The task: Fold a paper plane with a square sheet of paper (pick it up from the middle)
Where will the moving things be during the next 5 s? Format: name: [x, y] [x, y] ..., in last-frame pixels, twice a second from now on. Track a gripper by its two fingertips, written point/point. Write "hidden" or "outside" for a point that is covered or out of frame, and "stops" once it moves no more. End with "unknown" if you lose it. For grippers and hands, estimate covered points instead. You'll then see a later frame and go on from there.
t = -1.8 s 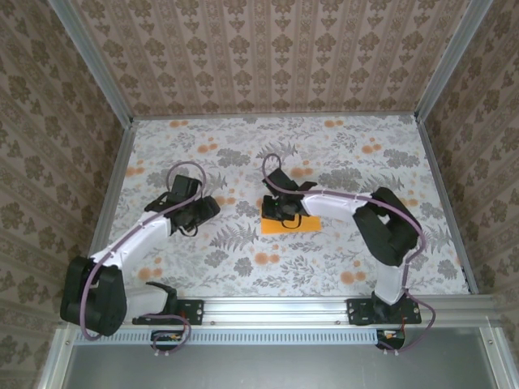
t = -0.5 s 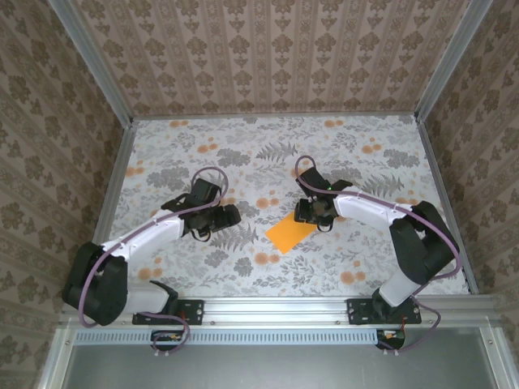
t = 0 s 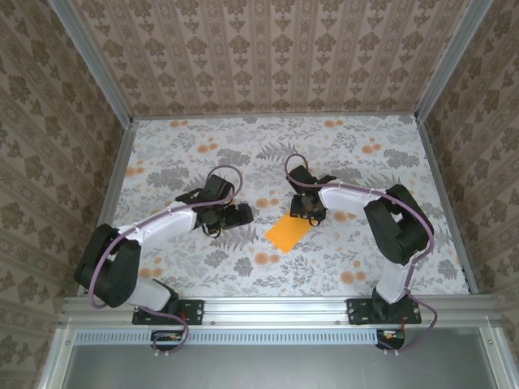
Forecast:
orange folded paper: [293, 226] [270, 221] [269, 222] [272, 225] stops
robot's left gripper: [224, 226]/[247, 219] [234, 228]/[255, 221] [225, 231]/[245, 222] [218, 231]/[238, 221] [237, 239]/[254, 233] [246, 246]/[262, 240] [249, 246]/[264, 241] [258, 246]/[271, 241] [257, 246]/[274, 241] [253, 248]/[272, 243] [254, 249]/[273, 244]
robot's right gripper: [297, 214]/[312, 216] [271, 205]/[283, 206] [263, 221]/[269, 221] [265, 242]/[271, 241] [277, 228]/[286, 228] [278, 224]/[284, 225] stops

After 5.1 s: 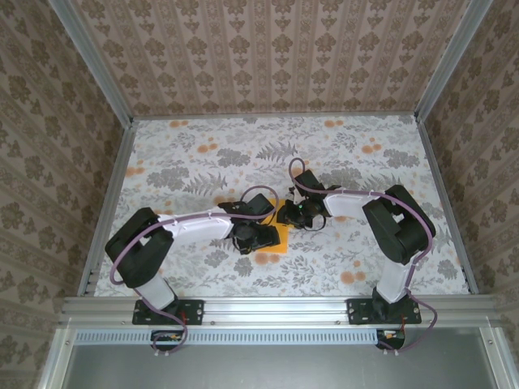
robot's left gripper: [254, 249]/[273, 244] [256, 249]/[273, 244] [263, 240]/[279, 235] [269, 234]/[280, 230] [274, 230]/[284, 227] [269, 226]/[280, 221] [271, 226]/[281, 220] [269, 229]/[278, 223] stops
robot's right gripper: [279, 223]/[284, 225] [279, 223]/[284, 225] [279, 223]/[284, 225] [279, 223]/[284, 225] [280, 223]/[284, 224] [280, 222]/[284, 224] [283, 221]/[287, 222] [291, 224]/[299, 227] [284, 231]/[293, 234] [281, 230]/[286, 232] [282, 230]/[282, 230]

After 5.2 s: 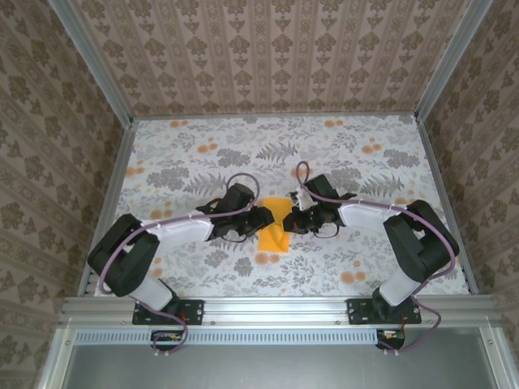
robot's left gripper: [263, 226]/[271, 221] [244, 231]/[254, 226] [251, 230]/[259, 226] [272, 226]/[277, 224] [275, 227]/[279, 226] [276, 229]/[279, 227] [277, 229]/[279, 228] [277, 231]/[280, 230] stops
robot's right gripper: [282, 230]/[282, 230] [270, 237]/[270, 237] [279, 228]/[279, 228] [285, 225]/[285, 225] stops

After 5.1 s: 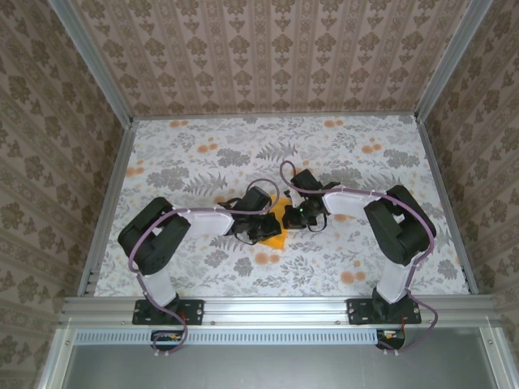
robot's left gripper: [276, 234]/[279, 233] [276, 235]/[278, 234] [276, 235]/[278, 234] [274, 229]/[276, 228] [271, 230]/[273, 229] [266, 226]/[271, 224] [258, 220]/[264, 217] [257, 214]/[260, 212] [264, 218]/[266, 217] [255, 215]/[257, 214] [267, 220]/[268, 220]

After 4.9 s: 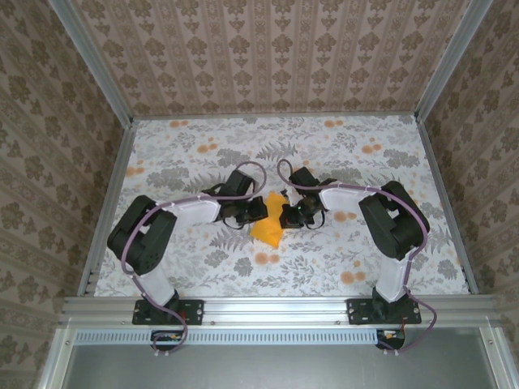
robot's left gripper: [264, 216]/[265, 215] [268, 221]/[269, 221] [271, 222]/[272, 222] stops
robot's right gripper: [283, 229]/[283, 229] [283, 228]/[283, 228] [278, 227]/[278, 227] [275, 244]/[275, 244] [276, 245]/[276, 245] [275, 245]/[275, 245] [273, 237]/[273, 237] [276, 242]/[276, 242] [282, 252]/[282, 252] [276, 242]/[276, 242] [284, 251]/[284, 251]

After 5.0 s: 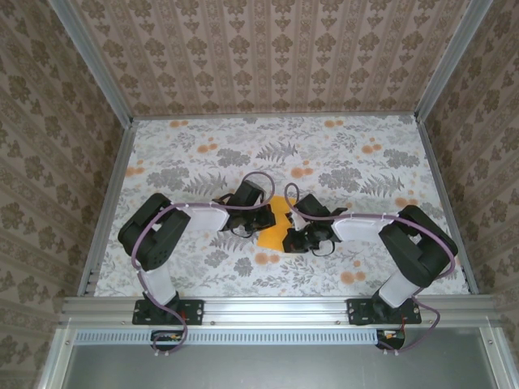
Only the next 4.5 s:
robot's left gripper: [272, 224]/[272, 224] [272, 224]/[273, 223] [274, 225]/[274, 225] [275, 235]/[275, 235] [275, 233]/[275, 233] [270, 230]/[270, 229] [263, 221]/[263, 221] [257, 214]/[257, 214] [244, 212]/[255, 208] [253, 225]/[265, 220]
robot's right gripper: [284, 251]/[284, 251] [281, 245]/[281, 245] [282, 246]/[282, 246] [282, 246]/[282, 246] [281, 247]/[281, 247] [279, 246]/[279, 246] [279, 247]/[279, 247] [279, 246]/[279, 246] [279, 224]/[288, 225] [282, 225]/[291, 227]

